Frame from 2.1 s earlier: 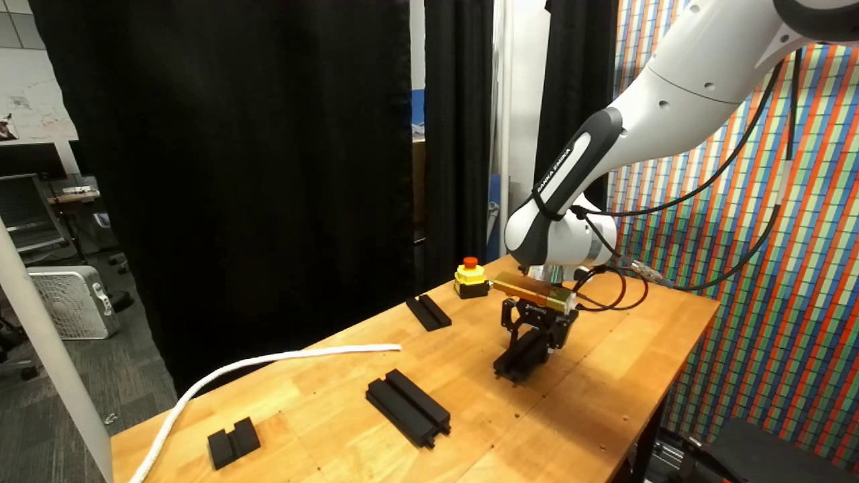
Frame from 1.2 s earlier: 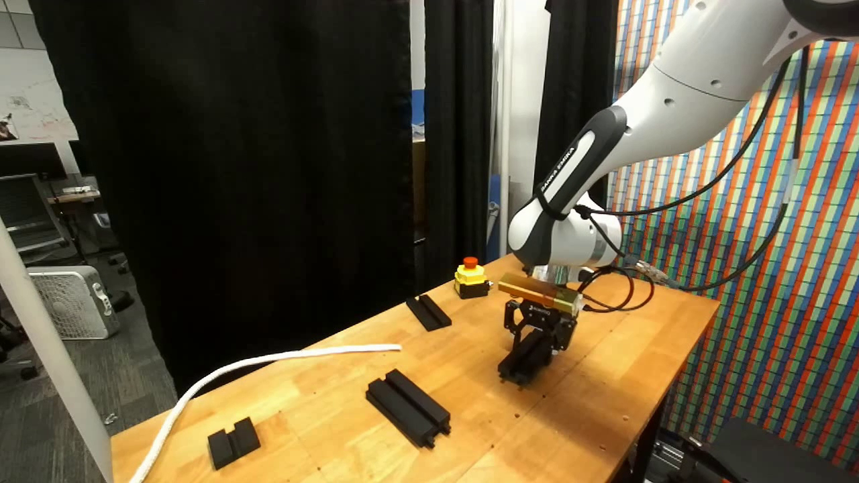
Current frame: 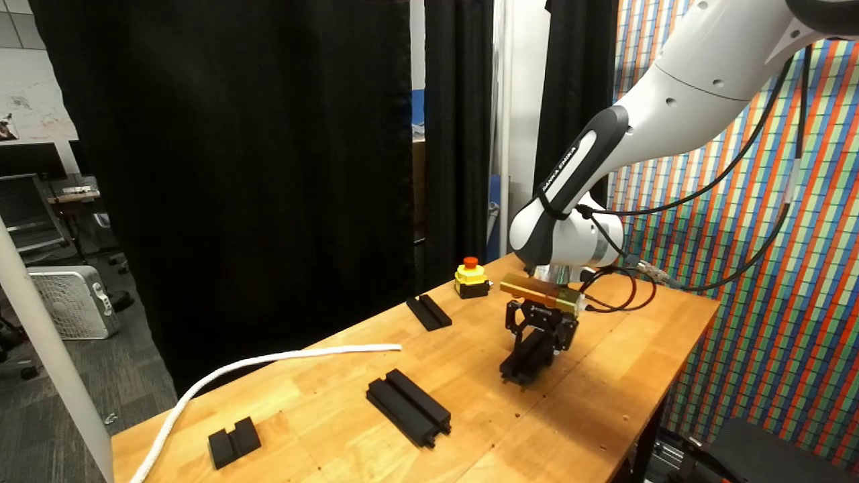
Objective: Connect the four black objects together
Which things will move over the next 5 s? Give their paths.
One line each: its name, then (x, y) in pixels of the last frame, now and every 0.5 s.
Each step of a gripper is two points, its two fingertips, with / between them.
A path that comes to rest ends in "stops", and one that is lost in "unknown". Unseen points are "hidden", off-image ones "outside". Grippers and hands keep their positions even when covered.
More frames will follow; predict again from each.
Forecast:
gripper: (550, 363)/(520, 351) (553, 363)/(522, 352) (568, 367)/(527, 353) (568, 367)/(527, 352) (566, 362)/(525, 348) (563, 357)/(522, 343) (561, 354)/(521, 341) (559, 350)/(519, 336) (558, 348)/(518, 335) (544, 329)/(497, 325) (486, 318)/(438, 328)

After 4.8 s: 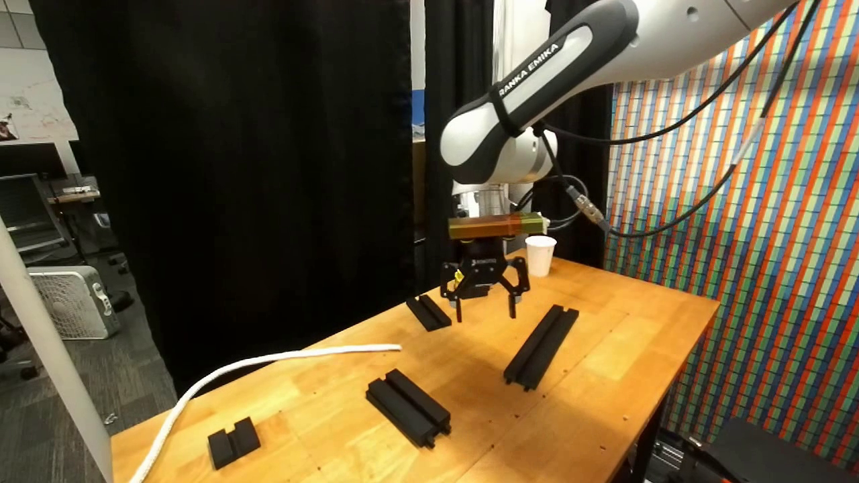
gripper: (513, 316)/(464, 321) (461, 331)/(418, 349) (420, 339)/(384, 367) (397, 357)/(358, 384) (420, 368)/(380, 394) (430, 379)/(390, 404) (433, 385)/(392, 409) (433, 387)/(392, 411) (428, 392)/(397, 410) (425, 396)/(390, 407) (424, 392)/(385, 391)

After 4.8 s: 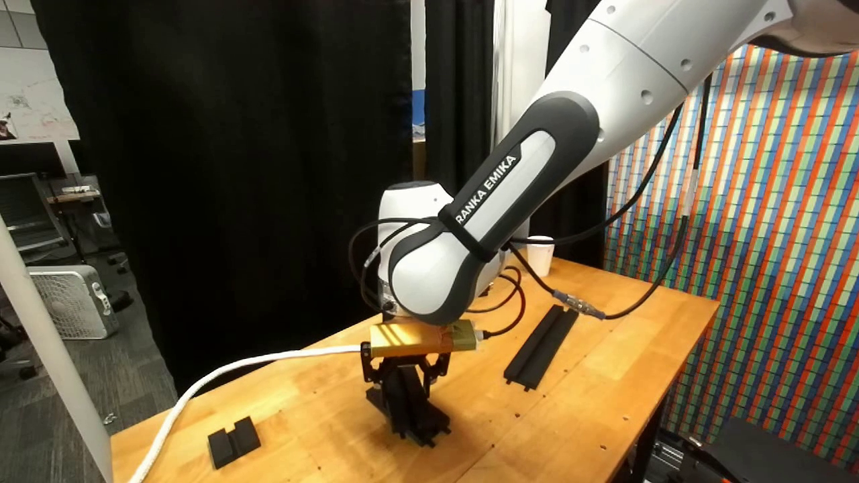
black grooved track piece: (404, 397) (417, 397) (443, 404) (480, 407) (501, 398) (504, 391) (501, 395) (501, 400) (503, 401) (505, 398) (508, 395)
gripper: (424, 393)/(386, 398) (428, 397)/(390, 390) (457, 418)/(421, 403) (495, 419)/(460, 402) (512, 411)/(478, 394) (516, 405)/(482, 388) (508, 413)/(474, 395) (510, 418)/(475, 400) (512, 420)/(477, 402) (514, 418)/(480, 401) (519, 412)/(484, 396)

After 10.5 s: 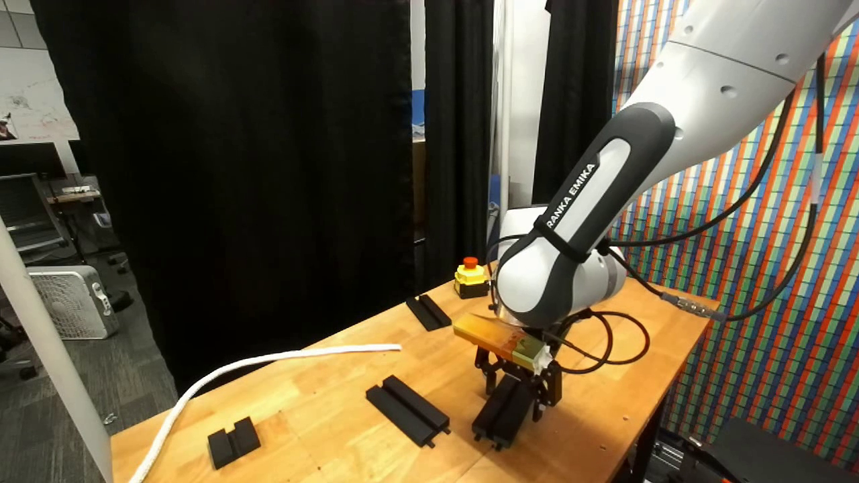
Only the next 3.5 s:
gripper: (536, 417)/(492, 394) (524, 402)/(478, 381) (484, 365)/(432, 359) (448, 355)/(399, 362) (432, 383)/(388, 405) (424, 388)/(392, 426) (413, 380)/(383, 416) (411, 382)/(380, 414)

